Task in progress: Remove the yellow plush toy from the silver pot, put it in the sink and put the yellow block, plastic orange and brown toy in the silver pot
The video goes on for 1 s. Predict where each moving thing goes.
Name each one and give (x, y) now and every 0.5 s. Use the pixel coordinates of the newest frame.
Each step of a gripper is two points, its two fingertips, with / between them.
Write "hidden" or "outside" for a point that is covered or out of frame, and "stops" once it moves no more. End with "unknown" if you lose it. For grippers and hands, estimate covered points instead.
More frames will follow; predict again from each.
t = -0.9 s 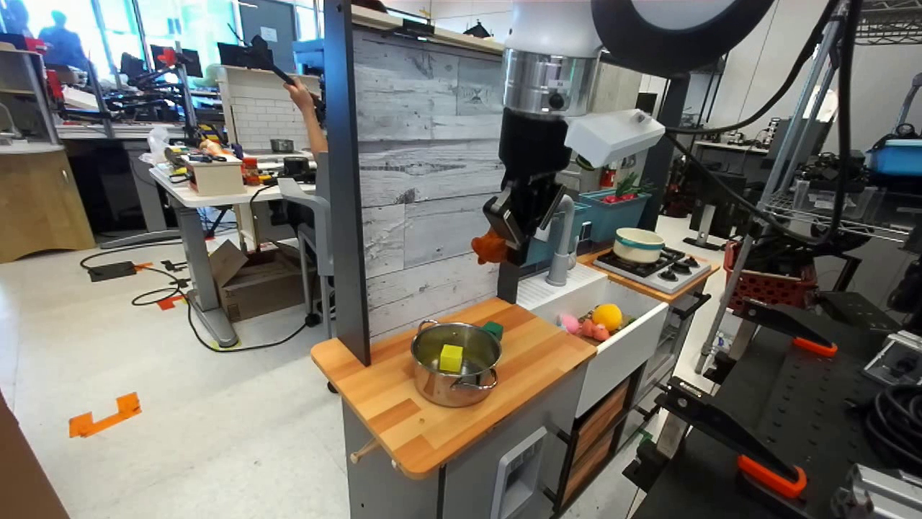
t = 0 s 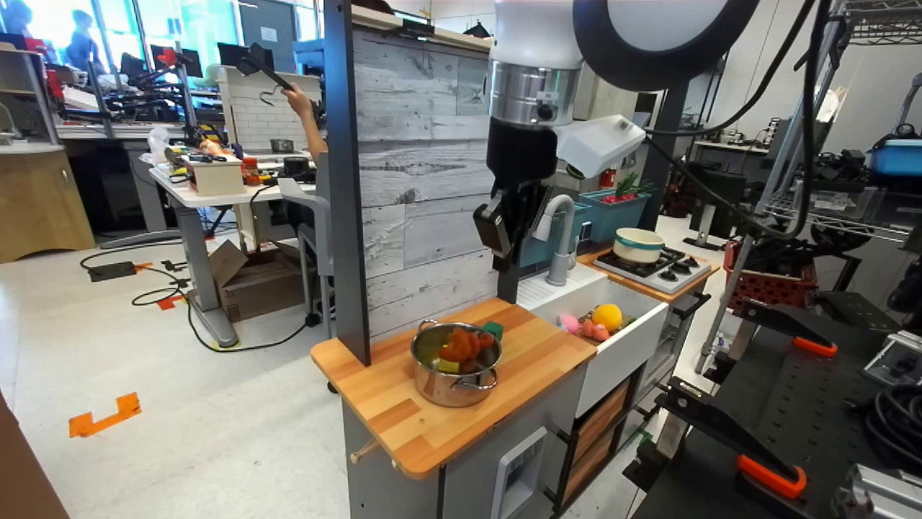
brown plush toy: (465, 345) (445, 365) (445, 365)
gripper: (509, 261)/(501, 268) (516, 246)/(489, 269) (518, 238)/(485, 266)

